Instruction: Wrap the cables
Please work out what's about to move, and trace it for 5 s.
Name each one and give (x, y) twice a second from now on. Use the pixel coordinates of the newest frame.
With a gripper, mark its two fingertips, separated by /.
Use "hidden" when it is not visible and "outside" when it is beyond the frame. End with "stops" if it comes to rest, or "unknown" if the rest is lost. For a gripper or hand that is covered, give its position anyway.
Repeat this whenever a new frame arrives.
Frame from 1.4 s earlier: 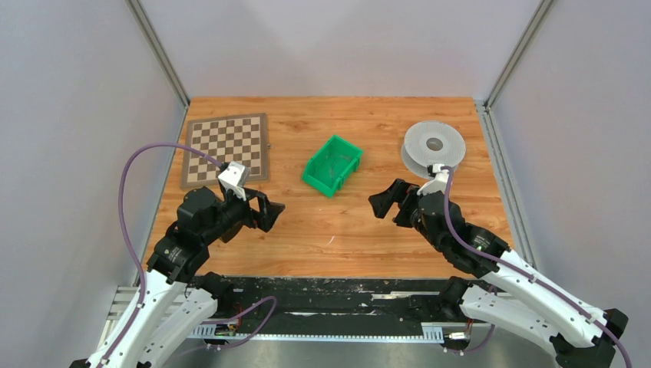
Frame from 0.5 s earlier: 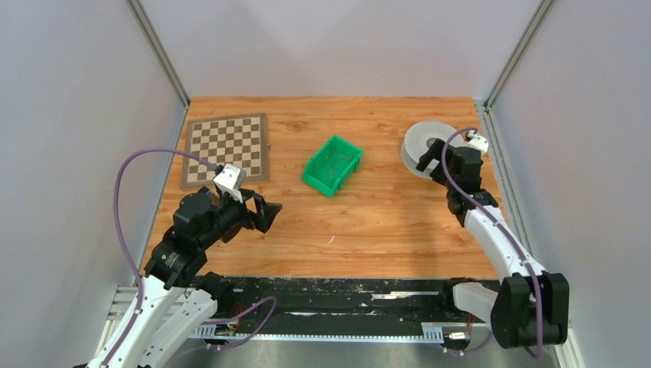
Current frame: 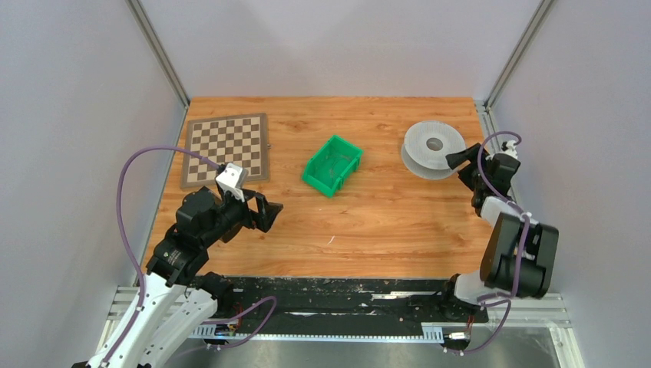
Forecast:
light grey cable spool: (432, 149) (423, 148) (415, 146) (399, 165) (378, 205) (374, 208) (371, 210) (368, 212) (355, 217) (308, 203) (286, 200)
robot's left gripper: (257, 193)/(282, 204) (259, 194)/(284, 205) (258, 193)/(283, 204) (258, 194)/(283, 204) (270, 198)/(294, 212) (325, 207)/(342, 233) (349, 215)/(359, 237) (358, 226)/(360, 229) (347, 226)/(347, 226) (293, 205)/(293, 205) (264, 204)/(264, 204)
robot's right gripper: (449, 155)/(461, 169) (443, 156)/(446, 164) (449, 146)/(450, 147) (412, 151)/(413, 152) (393, 198)/(394, 198) (387, 204)/(388, 205) (386, 207)/(386, 208) (385, 207)/(386, 207) (385, 197)/(389, 209) (389, 173)/(398, 176) (354, 153)/(365, 153)

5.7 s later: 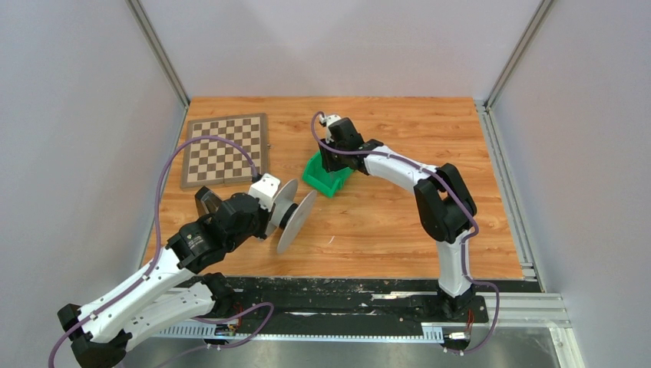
light grey cable spool: (289, 215) (289, 214) (289, 214) (293, 217) (302, 217) (316, 214) (316, 212) (319, 210) stops
thin red wire: (333, 166) (333, 166) (333, 166) hidden hidden (399, 148) (401, 148) (395, 142) (385, 143) (371, 159) (360, 163)
robot's left gripper: (270, 213)/(270, 213) (270, 211)/(270, 211) (270, 211)/(270, 211) (272, 213)/(272, 213) (286, 212)/(286, 212) (298, 207)/(299, 208) (298, 202)/(305, 205) (298, 189)/(310, 196) (312, 164)/(330, 184) (334, 171)/(341, 183) (321, 170)/(321, 170)
robot's right gripper: (325, 165)/(332, 163) (329, 169)/(334, 167) (330, 172)/(333, 171) (339, 151)/(340, 151) (389, 90)/(391, 90) (396, 138)/(397, 138) (400, 138)/(401, 137) (403, 122)/(404, 122) (388, 127)/(389, 126) (384, 139)/(385, 138) (406, 140)/(407, 139)

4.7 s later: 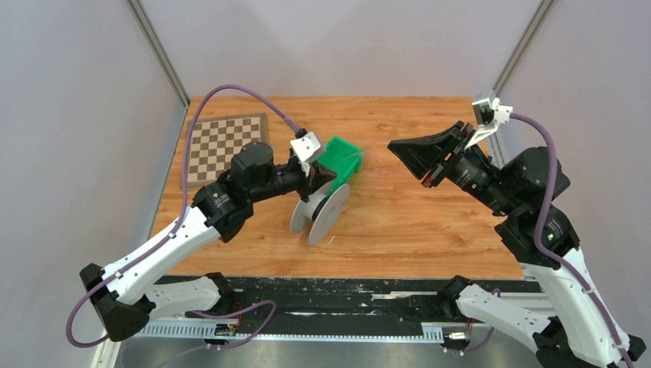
thin red wire: (367, 166) (354, 161) (340, 173) (338, 191) (340, 206) (343, 213) (344, 219) (344, 224) (345, 229) (347, 224) (352, 220)
robot's left gripper: (336, 175)/(336, 175) (316, 168)/(316, 168) (300, 173)/(300, 173) (295, 170)/(295, 170) (296, 186)/(296, 186) (312, 188)/(312, 188) (320, 195)/(320, 195) (315, 192)/(322, 202) (313, 186)/(324, 203) (318, 180)/(329, 198) (331, 188)/(336, 206)
robot's right gripper: (391, 142)/(391, 141) (408, 139)/(410, 138) (453, 145)/(455, 145) (427, 163)/(428, 163) (401, 184)/(413, 184) (365, 180)/(379, 161) (323, 198)/(328, 173) (331, 172)/(331, 171) (344, 151)/(344, 150) (341, 172)/(341, 171) (349, 182)/(349, 181)

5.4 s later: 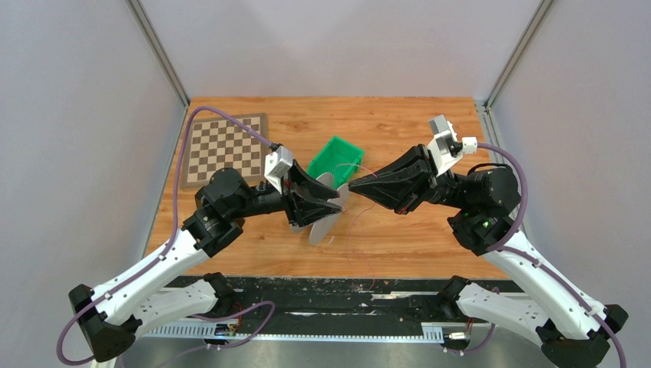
thin red wire: (356, 217) (357, 218) (362, 219) (357, 231) (358, 236) (355, 243) (353, 250) stops
robot's left gripper: (339, 194)/(341, 208) (342, 200)/(343, 205) (328, 195)/(328, 195) (313, 186)/(313, 186) (312, 183)/(312, 183) (310, 192)/(310, 192) (306, 196)/(306, 196) (308, 197)/(308, 197) (286, 194)/(301, 203) (286, 195)/(305, 207) (286, 199)/(305, 210)
robot's right gripper: (350, 184)/(350, 183) (350, 186)/(350, 185) (370, 179)/(370, 178) (371, 184)/(372, 184) (372, 194)/(378, 190) (365, 180)/(376, 166) (325, 192)/(330, 175) (316, 189)/(317, 188) (316, 186)/(316, 185) (321, 195)/(321, 194) (321, 194)/(322, 192)

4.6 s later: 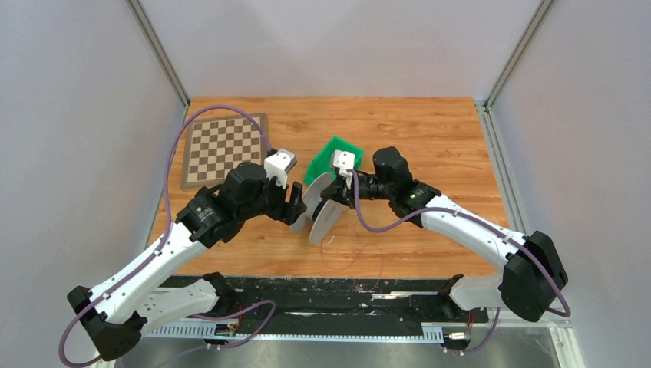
light grey cable spool: (320, 208) (321, 208) (321, 208) (321, 208) (321, 208) (320, 208) (319, 207) (318, 206) (305, 210) (298, 208) (292, 212)
robot's left gripper: (286, 196)/(305, 207) (287, 199)/(305, 210) (288, 197)/(306, 208) (293, 200)/(305, 206) (294, 198)/(303, 203) (298, 197)/(306, 201) (305, 200)/(305, 200) (304, 200)/(304, 200) (291, 203)/(291, 203) (282, 201)/(282, 201) (269, 208)/(269, 208)
robot's right gripper: (321, 195)/(321, 194) (322, 194)/(322, 193) (324, 192)/(324, 190) (323, 192)/(324, 191) (323, 193)/(323, 192) (323, 192)/(324, 191) (324, 190)/(324, 188) (327, 191)/(334, 173) (336, 233)/(344, 207) (325, 243)/(330, 219) (350, 186)/(351, 186)

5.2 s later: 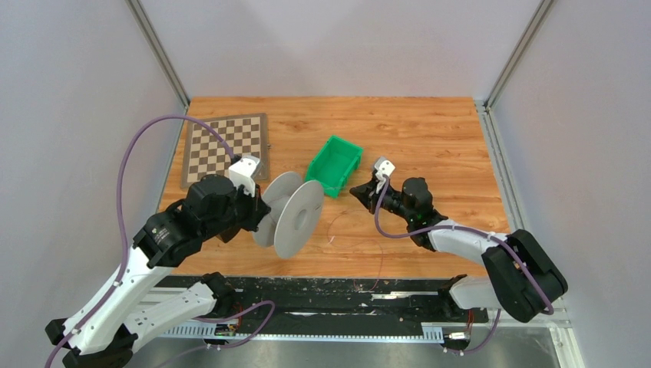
light grey cable spool: (289, 215) (298, 198) (310, 186) (306, 177) (294, 166) (289, 184) (294, 200) (302, 208) (302, 204) (302, 198) (297, 183)
thin red wire: (355, 237) (348, 252) (342, 260) (333, 263) (313, 264) (324, 254) (339, 244) (351, 239) (348, 246) (344, 253) (341, 254)
robot's left gripper: (269, 208)/(269, 208) (275, 191)/(275, 191) (283, 183)/(283, 183) (280, 176)/(280, 176) (275, 166)/(275, 166) (271, 180)/(271, 180) (278, 194)/(278, 194) (285, 202)/(285, 202) (283, 203)/(283, 203) (276, 194)/(276, 194) (269, 181)/(269, 181)
robot's right gripper: (350, 190)/(350, 189) (332, 238)/(332, 236) (323, 244)/(324, 234) (314, 249)/(314, 247) (290, 254)/(291, 253) (290, 223)/(291, 222) (297, 208)/(297, 206) (329, 189)/(329, 188) (342, 197)/(343, 196) (339, 233)/(340, 227) (326, 249)/(327, 228)

